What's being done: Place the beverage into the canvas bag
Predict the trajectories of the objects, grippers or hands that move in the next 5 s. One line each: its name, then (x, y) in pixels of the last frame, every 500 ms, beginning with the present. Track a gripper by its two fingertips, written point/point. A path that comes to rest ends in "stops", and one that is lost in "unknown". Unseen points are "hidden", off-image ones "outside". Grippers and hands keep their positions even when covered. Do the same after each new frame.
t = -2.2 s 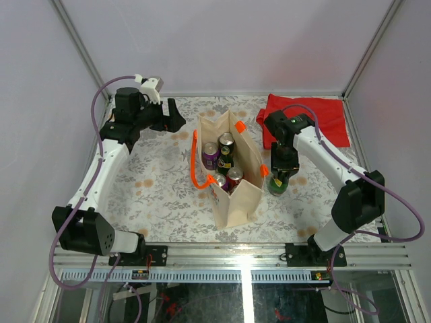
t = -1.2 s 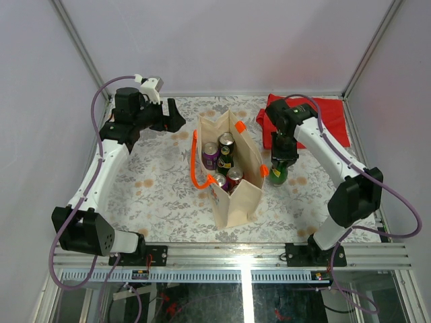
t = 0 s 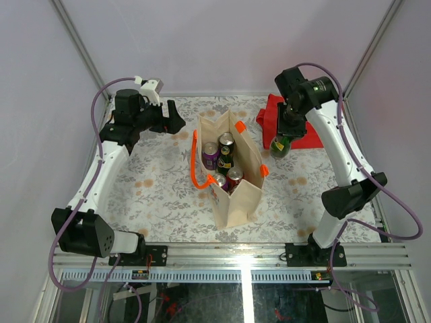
green glass bottle: (282, 144) (282, 139) (281, 135) (279, 130) (275, 123) (264, 124) (249, 133) (236, 144) (231, 164) (227, 181) (226, 180)
robot's right gripper: (281, 140)/(289, 141) (281, 136)/(289, 137) (283, 133)/(292, 134) (281, 129)/(289, 130) (280, 122)/(288, 123) (274, 121)/(282, 122) (265, 122)/(273, 123) (240, 148)/(247, 146) (235, 179)/(242, 176) (227, 186)/(234, 182) (226, 187)/(233, 183)

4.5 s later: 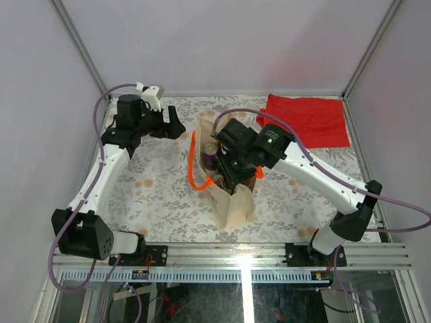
robot's right gripper: (227, 186)/(234, 182) (226, 187)/(233, 183) (224, 177)/(231, 173) (225, 181)/(232, 177) (228, 188)/(234, 183) (228, 189)/(234, 185) (229, 190)/(235, 185) (227, 185)/(234, 180) (223, 177)/(230, 172) (221, 179)/(228, 175) (229, 189)/(235, 184)

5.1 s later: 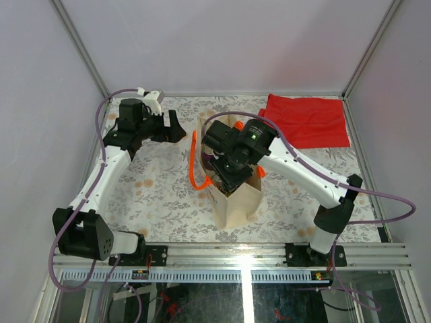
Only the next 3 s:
green glass bottle: (225, 183) hidden hidden hidden hidden (226, 192) (226, 192)
robot's right gripper: (229, 190)/(236, 185) (230, 196)/(236, 191) (228, 201)/(234, 197) (227, 203)/(233, 199) (226, 202)/(234, 196) (219, 187)/(234, 177) (215, 166)/(237, 155)

